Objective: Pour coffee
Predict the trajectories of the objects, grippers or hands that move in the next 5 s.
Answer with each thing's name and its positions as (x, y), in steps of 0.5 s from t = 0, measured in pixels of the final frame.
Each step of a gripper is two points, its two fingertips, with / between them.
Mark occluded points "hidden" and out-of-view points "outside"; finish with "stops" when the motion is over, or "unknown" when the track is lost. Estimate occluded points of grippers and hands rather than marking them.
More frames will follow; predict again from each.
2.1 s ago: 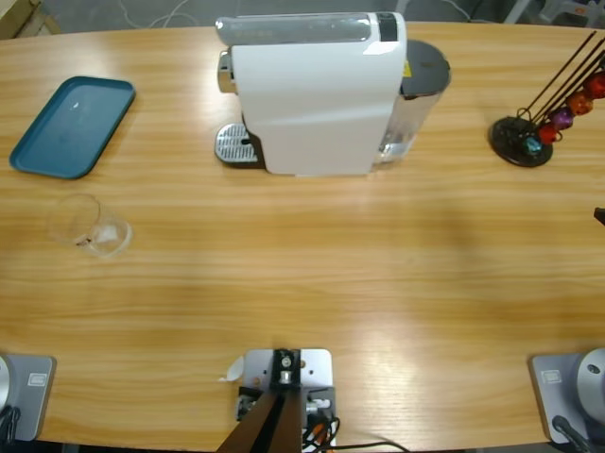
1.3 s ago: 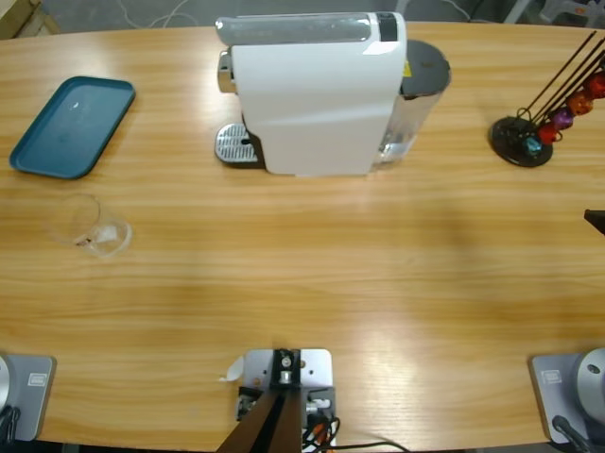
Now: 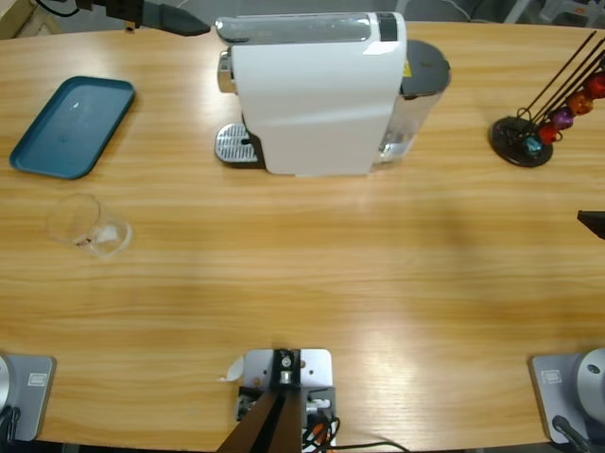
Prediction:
silver coffee machine lever: (293, 29) (293, 29) (294, 28) (294, 28) (329, 8) (365, 8) stops
left gripper: (211, 29)/(194, 0) (219, 28)/(208, 8) (227, 27)/(221, 16) (231, 26)/(227, 19) outside outside (162, 113)/(116, 77) (145, 130)/(96, 85) (147, 132)/(98, 86) stops
right gripper: (578, 215)/(603, 134) (578, 215)/(603, 134) (578, 215)/(603, 134) (578, 215)/(603, 134) (576, 213)/(603, 132) (579, 209)/(603, 128) outside (593, 74)/(603, 47) (589, 73)/(603, 48) (596, 72)/(603, 54) (599, 69)/(603, 55)

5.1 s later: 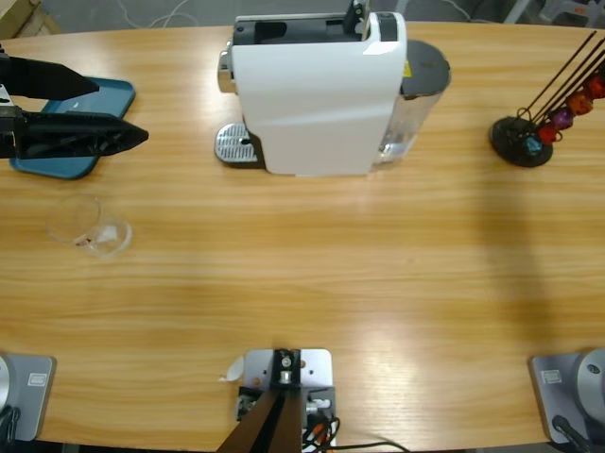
blue coffee capsule: hidden hidden hidden hidden hidden (351, 6) (236, 2) (262, 4) (267, 18) (265, 22) (262, 23)
left gripper: (149, 135)/(100, 88) (152, 145)/(104, 97) (153, 151)/(105, 102) (154, 154)/(106, 105) (130, 163)/(83, 111) (87, 179)/(43, 120) (74, 189)/(31, 126) stops
right gripper: (599, 68)/(603, 55) (600, 64)/(603, 53) outside outside outside (344, 13)/(356, 1) (232, 8)/(241, 0) (256, 13)/(264, 0) (261, 31)/(268, 11) (261, 37)/(268, 13) (260, 38)/(266, 12)

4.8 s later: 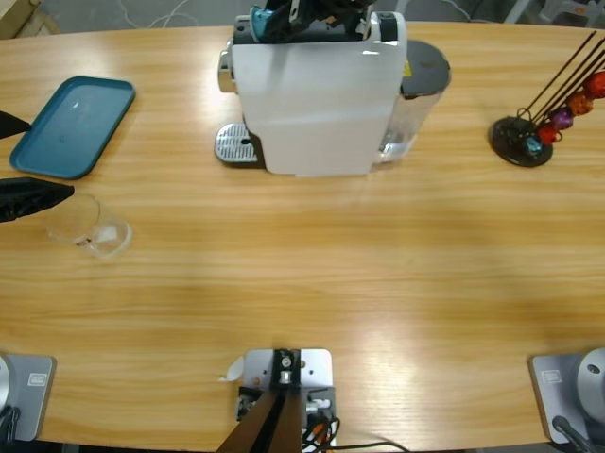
silver coffee machine lever: (365, 8) (365, 8) (365, 8) hidden (365, 8) (365, 8) (365, 8) (363, 8) (359, 8) (340, 8) (327, 8)
left gripper: (75, 190)/(31, 126) (75, 190)/(31, 126) (73, 185)/(28, 124) (53, 189)/(11, 129) (16, 226)/(0, 165) (16, 238)/(0, 176) (14, 239)/(0, 176) (13, 227)/(0, 167) stops
right gripper: (261, 38)/(268, 13) (258, 38)/(265, 11) (231, 58)/(247, 17) (278, 62)/(303, 13) (421, 6)/(454, 0) outside outside outside outside outside outside

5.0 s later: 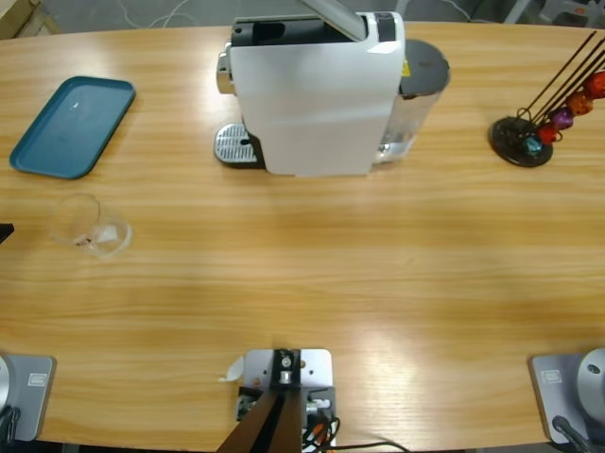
silver coffee machine lever: (327, 8) (301, 17) (294, 24) (291, 29) stops
clear glass cup: (90, 226) (90, 226) (90, 226) (90, 226) (90, 226) (90, 226) (90, 226) (90, 226) (90, 226) (92, 224) (106, 194)
left gripper: (14, 226)/(0, 167) (15, 228)/(0, 168) (17, 231)/(0, 170) (18, 231)/(0, 170) (19, 231)/(0, 170) (50, 219)/(15, 165) (82, 212)/(34, 168) (112, 222)/(67, 197) (122, 219)/(79, 201) (122, 220)/(82, 203) (133, 197)/(94, 174)
right gripper: outside (227, 13)/(234, 4) (225, 21)/(232, 9) (233, 28)/(238, 17) (219, 34)/(225, 15) (328, 79)/(364, 17) (417, 122)/(477, 30) (424, 154)/(482, 72) (423, 154)/(482, 74) (419, 158)/(479, 84) (427, 162)/(485, 89)

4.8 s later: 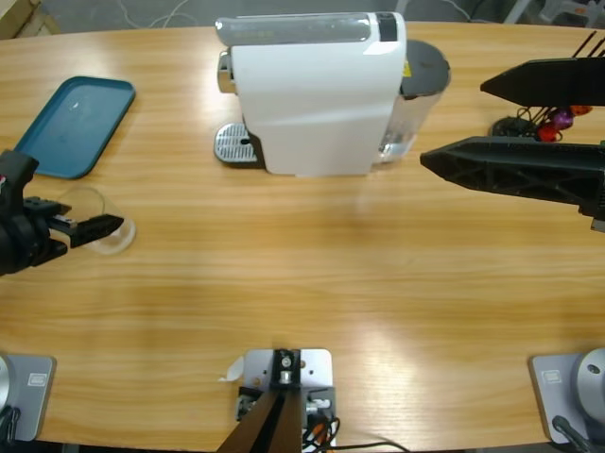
clear glass cup: (94, 221) (124, 155) (170, 134) (199, 127) (219, 124) stops
left gripper: (124, 220)/(80, 204) (147, 162)/(113, 130) (192, 147)/(169, 111) (221, 139)/(200, 104) (241, 135)/(221, 100) (244, 136)/(224, 100) (240, 139)/(219, 100) (235, 142)/(213, 100) (197, 158)/(171, 114) (109, 194)/(75, 148) (69, 202)/(28, 156)
right gripper: (420, 159)/(480, 88) (437, 166)/(493, 91) (527, 209)/(573, 117) (547, 216)/(591, 122) (548, 214)/(593, 123) (545, 216)/(591, 127) (544, 217)/(590, 128) (543, 217)/(589, 129) (543, 217)/(589, 130) outside outside

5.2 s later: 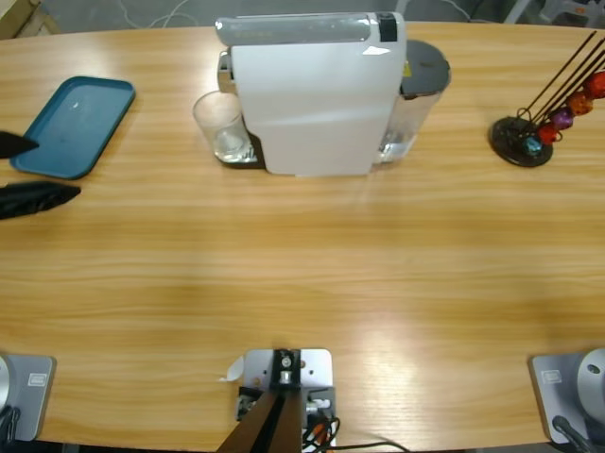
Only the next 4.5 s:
left gripper: (81, 190)/(40, 144) (112, 170)/(69, 127) (116, 168)/(73, 126) (117, 167)/(73, 125) (117, 166)/(73, 124) (115, 161)/(72, 118) (113, 156)/(70, 111) (122, 168)/(80, 118) (120, 170)/(80, 116) (118, 172)/(80, 115)
right gripper: outside outside (382, 12)/(386, 7) outside outside outside outside (531, 143)/(548, 115) (499, 163)/(525, 116) (467, 183)/(501, 116)

